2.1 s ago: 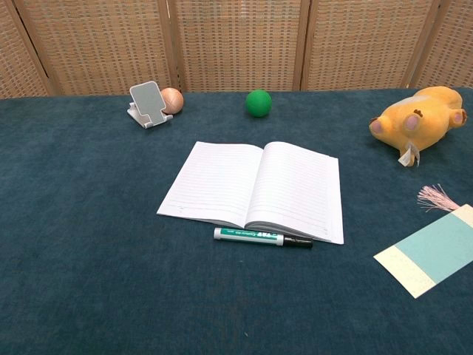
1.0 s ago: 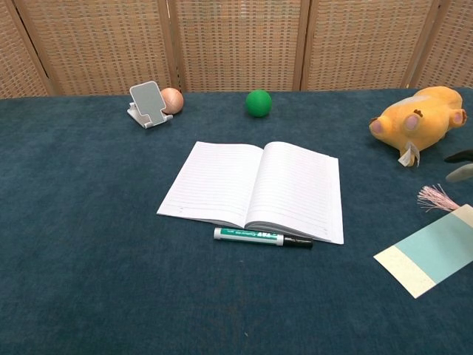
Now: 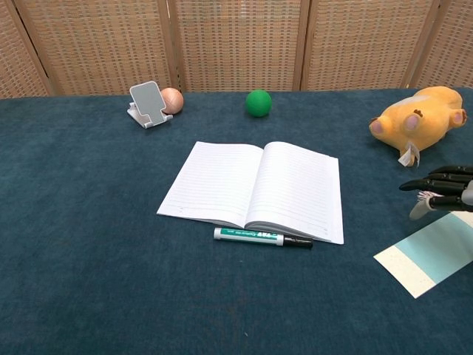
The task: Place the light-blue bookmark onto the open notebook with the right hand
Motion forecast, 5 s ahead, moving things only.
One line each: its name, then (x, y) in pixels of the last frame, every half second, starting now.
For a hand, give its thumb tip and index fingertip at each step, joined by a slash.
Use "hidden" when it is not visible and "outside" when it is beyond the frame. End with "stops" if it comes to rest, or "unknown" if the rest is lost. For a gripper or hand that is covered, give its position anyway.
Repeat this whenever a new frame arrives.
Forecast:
light-blue bookmark with pink tassel: (442, 248) (442, 248) (442, 248) (442, 248) (442, 248) (443, 248) (444, 247) (436, 230) (404, 174) (341, 112) (285, 109)
five-fingered robot hand: (472, 259)/(412, 217) (472, 262)/(408, 224) (472, 264)/(405, 227) (472, 266)/(404, 230) (472, 268)/(404, 232) (469, 272)/(405, 237) (464, 270)/(409, 239) (457, 256)/(403, 222) (425, 199)/(373, 166) (359, 133)/(312, 105) (299, 126)/(260, 107)

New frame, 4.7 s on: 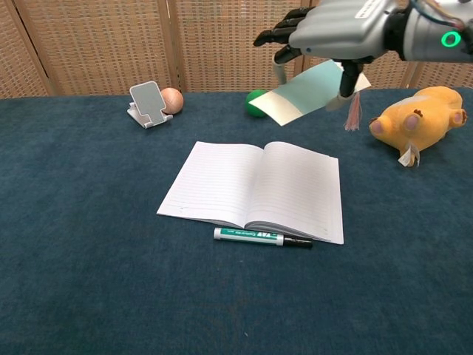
light-blue bookmark with pink tassel: (311, 89) (268, 123) (246, 164) (230, 175) (224, 178) (221, 180) (221, 180) (221, 180) (221, 180) (228, 179) (233, 179)
five-fingered robot hand: (327, 109)/(283, 84) (280, 138)/(244, 122) (265, 171)/(226, 163) (252, 176)/(209, 177) (256, 166)/(191, 168) (250, 155)/(188, 160) (247, 158)/(210, 167) (254, 178)/(219, 187) (243, 187)/(208, 195) (249, 190)/(214, 198) (257, 191)/(221, 198)

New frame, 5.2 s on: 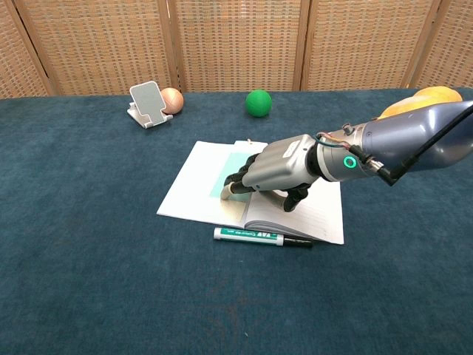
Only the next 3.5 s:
five-fingered robot hand: (259, 191)/(223, 198) (254, 192)/(218, 200) (260, 195)/(223, 203) (262, 195)/(224, 203) (262, 196)/(224, 204) (256, 171)/(214, 178) (319, 127)/(272, 92) (423, 115)/(380, 20)

